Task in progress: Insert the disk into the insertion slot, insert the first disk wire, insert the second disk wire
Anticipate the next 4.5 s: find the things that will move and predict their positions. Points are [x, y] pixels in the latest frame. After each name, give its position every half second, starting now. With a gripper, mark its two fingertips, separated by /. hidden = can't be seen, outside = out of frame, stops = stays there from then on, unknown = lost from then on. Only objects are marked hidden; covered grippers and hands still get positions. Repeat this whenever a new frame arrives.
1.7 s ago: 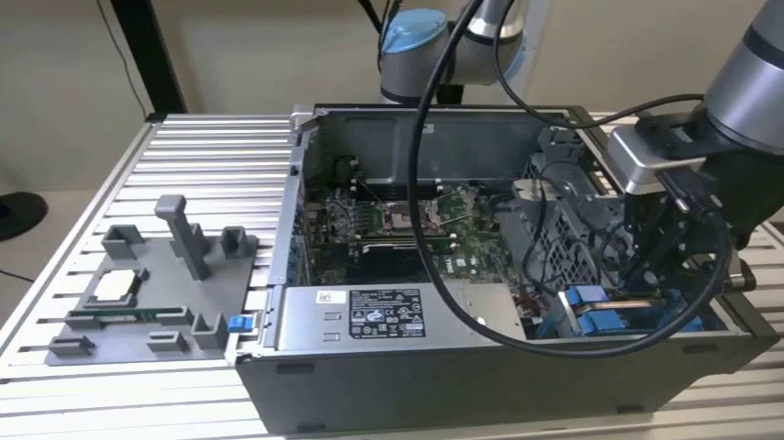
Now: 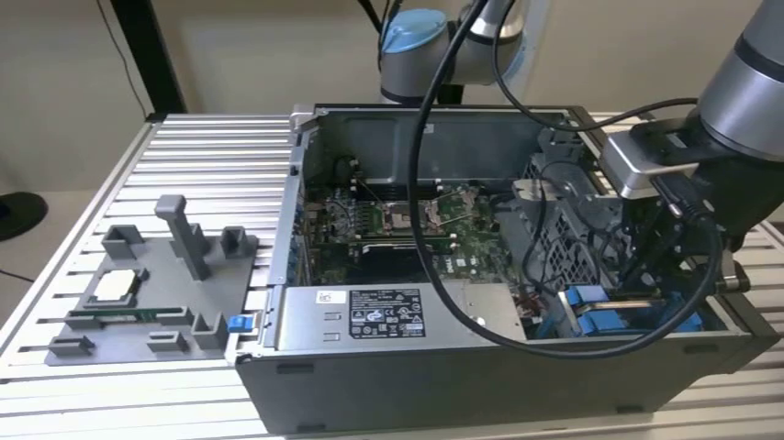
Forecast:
gripper: [633, 279]/[633, 279] [632, 280]/[632, 280] [631, 282]/[631, 282] [630, 284]/[630, 284] [629, 286]/[629, 286] [612, 245]/[659, 319] [615, 241]/[663, 315] [624, 226]/[675, 301] [634, 210]/[690, 285] [641, 199]/[700, 275]

